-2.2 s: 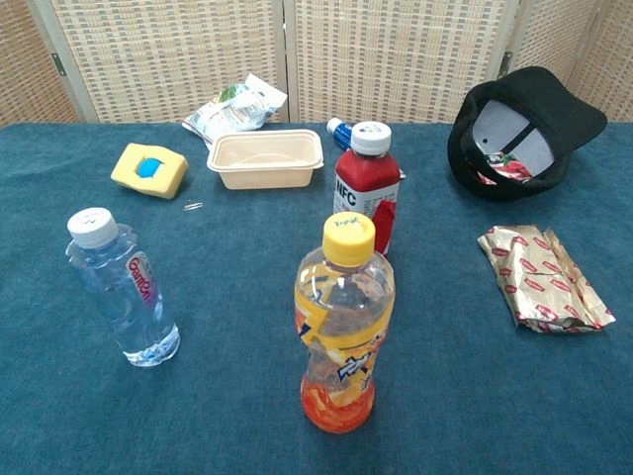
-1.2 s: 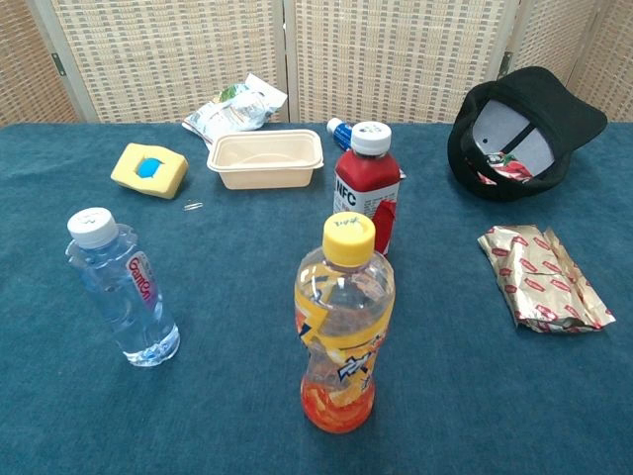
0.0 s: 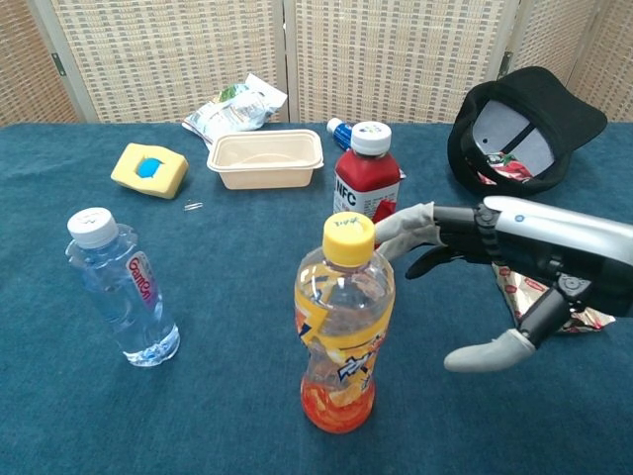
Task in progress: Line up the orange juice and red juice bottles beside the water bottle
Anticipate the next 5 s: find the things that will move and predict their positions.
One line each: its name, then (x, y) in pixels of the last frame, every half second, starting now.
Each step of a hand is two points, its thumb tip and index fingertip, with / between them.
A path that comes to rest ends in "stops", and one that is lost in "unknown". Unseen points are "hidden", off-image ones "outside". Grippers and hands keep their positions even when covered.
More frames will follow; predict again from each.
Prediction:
orange juice bottle with yellow cap: (343, 323) (343, 323) (342, 321) (329, 302) (290, 267) (243, 250) (226, 259) (219, 269) stops
five-fingered robot hand: (446, 363)/(366, 237) (385, 374)/(313, 248) (343, 374)/(281, 260) (312, 341)/(267, 259) (268, 298)/(238, 246) (219, 280)/(196, 232) (201, 289)/(181, 238) (199, 299)/(173, 226) (240, 260)/(194, 153) (346, 187)/(296, 56) (409, 153)/(377, 30)

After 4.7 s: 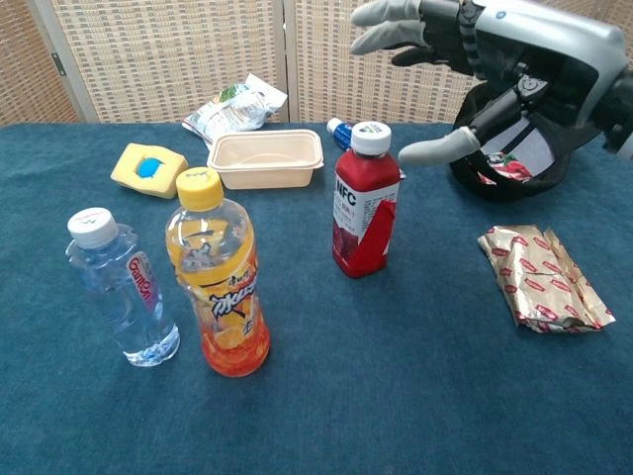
red NFC juice bottle: (366, 201) (366, 201) (366, 201) (366, 201) (367, 195) (372, 222) (369, 262) (351, 274) (342, 279) (343, 273) (344, 270)
five-fingered robot hand: (400, 155)/(352, 17) (416, 151)/(394, 39) (387, 191)/(378, 96) (359, 213)/(353, 128) (351, 207)/(347, 141) (356, 240)/(337, 184) (356, 288)/(325, 230) (337, 301)/(308, 241) (329, 307)/(298, 247) (343, 296)/(306, 202) (382, 261)/(341, 144)

